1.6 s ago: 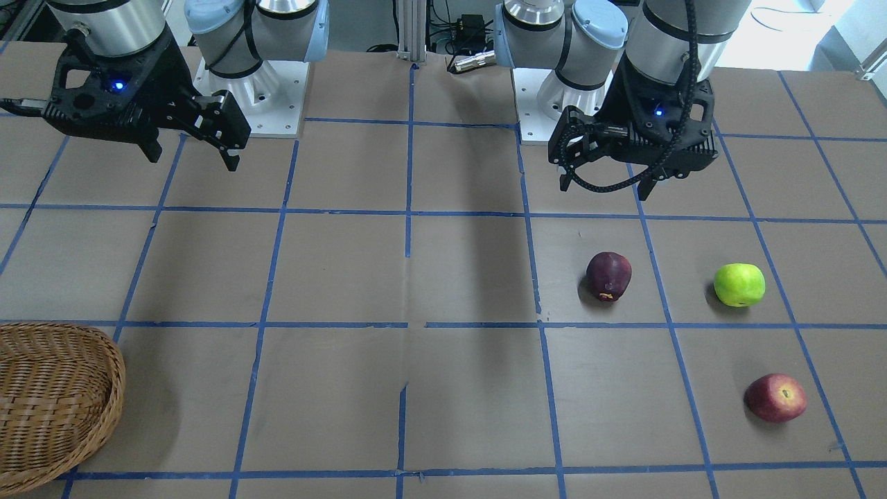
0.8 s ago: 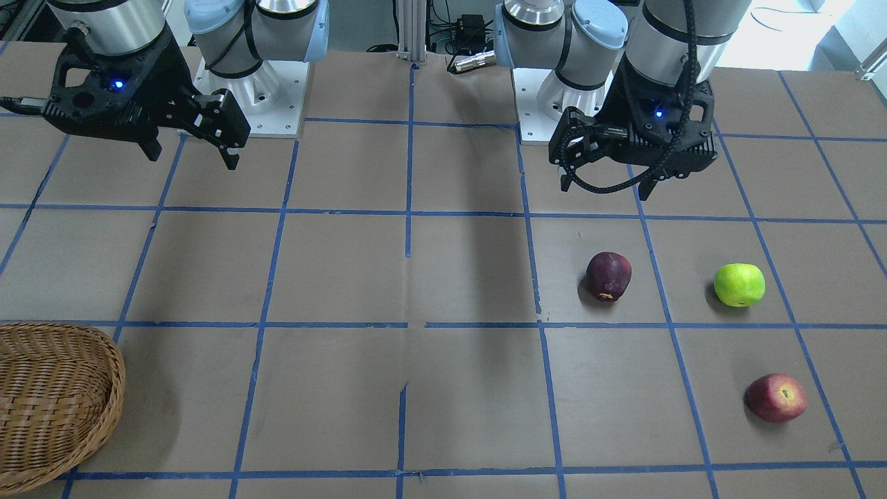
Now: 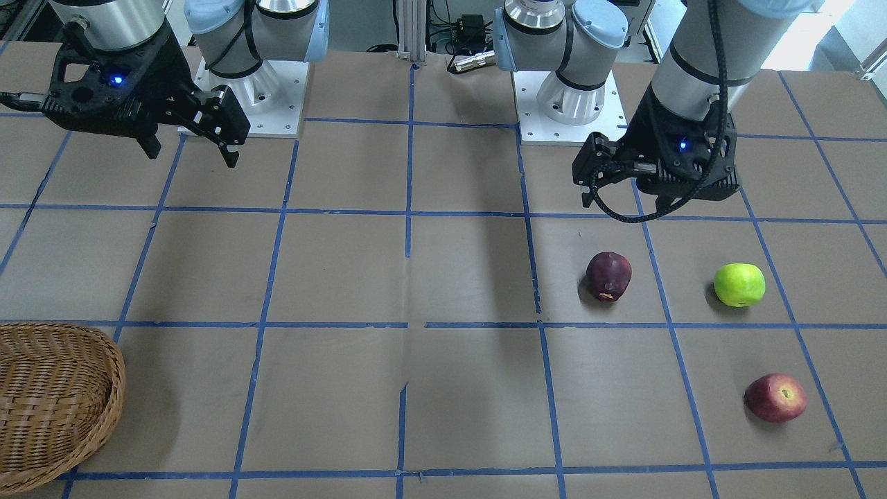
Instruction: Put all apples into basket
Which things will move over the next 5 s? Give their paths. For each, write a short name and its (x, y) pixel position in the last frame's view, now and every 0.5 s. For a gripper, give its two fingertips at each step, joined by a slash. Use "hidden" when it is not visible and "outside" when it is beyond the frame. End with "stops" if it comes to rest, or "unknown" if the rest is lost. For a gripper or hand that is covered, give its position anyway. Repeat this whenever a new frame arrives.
dark purple apple: (608, 276) (608, 276) (608, 276) (608, 277) (607, 279) (597, 290) (519, 302) (434, 313) (403, 317) stops
robot's left gripper: (655, 208)/(587, 202) (666, 238)/(609, 230) (645, 262)/(595, 253) (631, 272)/(584, 262) (626, 278)/(587, 271) (598, 285)/(558, 285) (497, 286)/(456, 293) (430, 302)/(390, 312) (423, 304)/(378, 313) (451, 306)/(400, 313) (558, 290)/(503, 290)
robot's right gripper: (233, 163)/(162, 154) (233, 163)/(162, 154) (232, 164)/(161, 156) (232, 163)/(161, 155) (232, 164)/(161, 156) (232, 164)/(161, 156) (234, 166)/(163, 158) (234, 170)/(164, 162) (238, 177)/(169, 169) (247, 181)/(179, 174) (307, 235)/(242, 235)

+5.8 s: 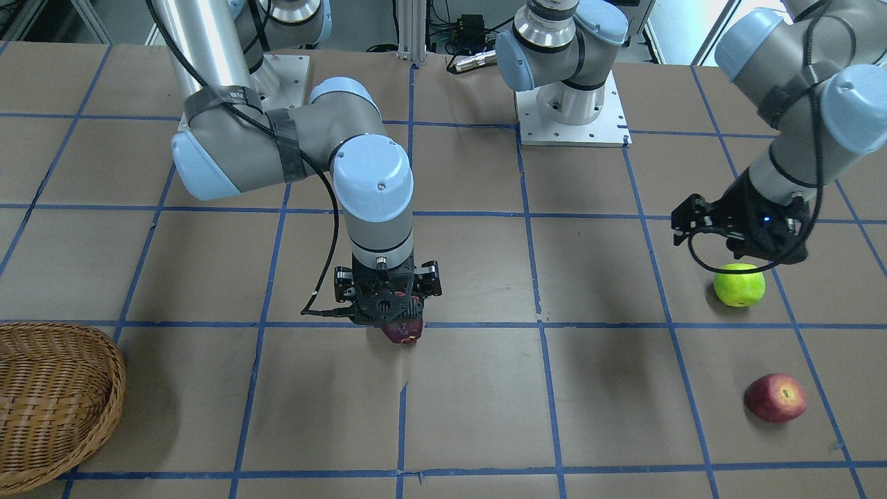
dark purple apple: (401, 319) hidden hidden hidden hidden hidden (67, 355) hidden hidden hidden hidden
green apple: (739, 284) (739, 284) (739, 284) (739, 284) (737, 283) (735, 281) (697, 283) (592, 293) (488, 302) (406, 311) (401, 316)
robot's left gripper: (729, 256)/(674, 244) (779, 261)/(727, 249) (774, 277)/(725, 264) (764, 287)/(718, 274) (761, 293)/(716, 282) (761, 286)/(718, 282) (712, 285)/(669, 289) (582, 288)/(543, 303) (458, 291)/(425, 312) (422, 301)/(388, 323) (432, 301)/(394, 325)
robot's right gripper: (417, 301)/(362, 304) (422, 311)/(370, 314) (423, 318)/(373, 321) (418, 320)/(377, 323) (371, 329)/(325, 328) (173, 368)/(120, 356) (25, 369)/outside outside outside outside outside

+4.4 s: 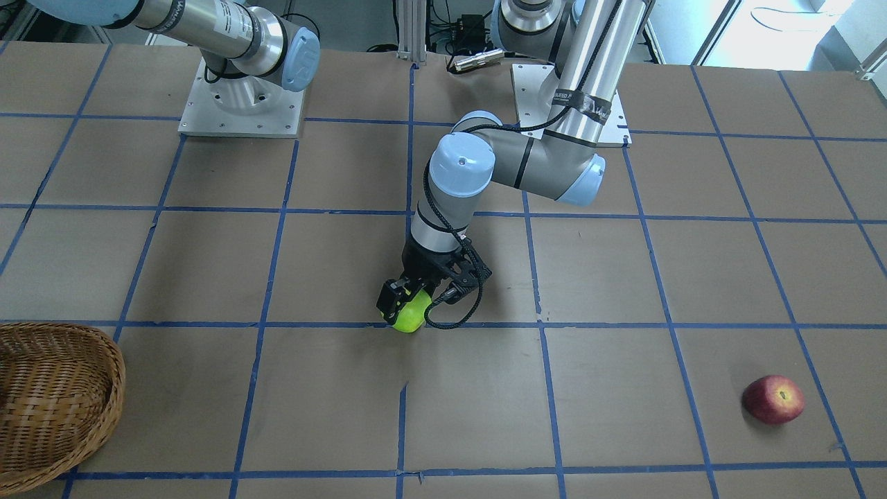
green apple: (407, 309) (401, 315) (401, 316) (401, 316) (401, 316) (401, 316) (401, 316) (401, 316) (401, 316) (343, 326) (272, 338)
red apple: (775, 398) (775, 398) (775, 398) (775, 398) (774, 398) (774, 399) (773, 400) (772, 401) (771, 401) (729, 391) (676, 378)
robot's left gripper: (424, 300)/(391, 321) (426, 303)/(389, 327) (497, 295)/(454, 316) (639, 309)/(590, 316) (756, 329)/(702, 322) (800, 352)/(746, 345) (798, 378)/(745, 371) (801, 396)/(749, 389) (796, 404)/(744, 395) (793, 408)/(750, 401) (767, 387)/(723, 383)
robot's right gripper: outside outside (3, 365)/outside (229, 337)/(157, 345) (365, 323)/(305, 316) (407, 344)/(358, 321) (418, 338)/(373, 314) (415, 332)/(371, 308) (415, 329)/(372, 305) (414, 329)/(377, 307) (402, 335)/(366, 316)

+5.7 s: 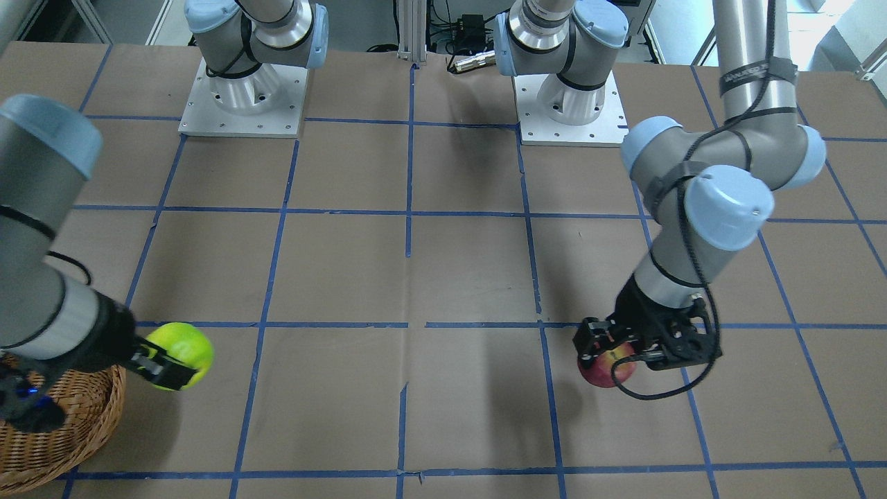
green apple: (177, 355) (23, 358) (1, 370) (5, 376) (13, 381) stops
red apple: (607, 362) (455, 341) (416, 330) (405, 326) stops
robot's left gripper: (621, 357)/(579, 364) (468, 335)/(429, 348) (426, 319)/(388, 332) (431, 304)/(383, 321) (486, 255)/(434, 275) (581, 186)/(520, 192) (628, 187)/(561, 179) (636, 178)/(569, 172) (642, 170)/(576, 168) stops
robot's right gripper: (175, 373)/(136, 350) (19, 369)/outside outside (15, 387)/outside (26, 385)/outside (32, 375)/outside (190, 350)/(126, 344) (334, 341)/(276, 324) (396, 351)/(348, 327) (414, 346)/(371, 320) (417, 340)/(375, 315)

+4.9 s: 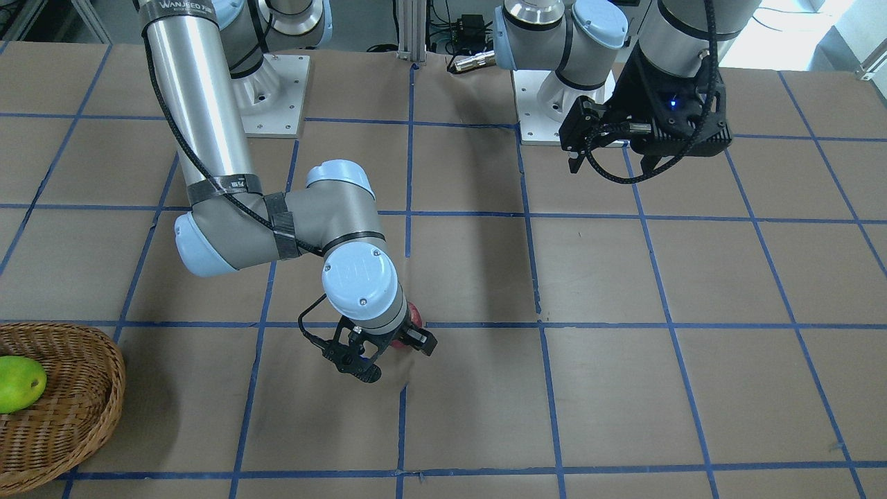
green apple: (17, 384) (17, 384) (17, 384) (17, 384) (17, 384) (17, 383) (19, 375) (21, 368) stops
red apple: (399, 324) (400, 327) (367, 334) (254, 354) (141, 374) (51, 389) (56, 389) stops
robot's right gripper: (417, 341)/(375, 316) (418, 336)/(383, 317) (410, 348)/(373, 327) (273, 388)/(232, 363) (100, 393)/(53, 378) (74, 403)/(27, 392) (86, 400)/(40, 390) (75, 390)/(15, 378) (78, 358)/(13, 348) (152, 281)/(81, 272) (236, 220)/(165, 212)

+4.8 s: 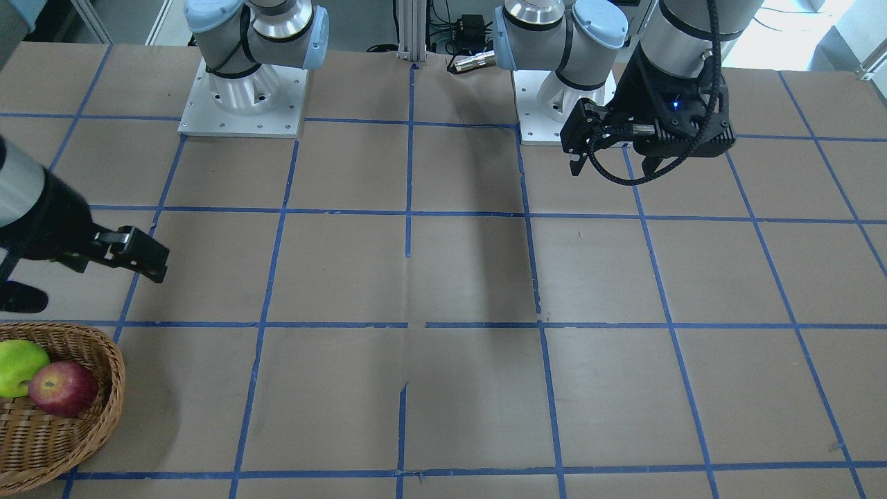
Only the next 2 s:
robot's right gripper: (215, 241)/(143, 231) (249, 198)/(181, 191) (241, 187)/(173, 185) (241, 180)/(172, 175) (241, 173)/(173, 167)

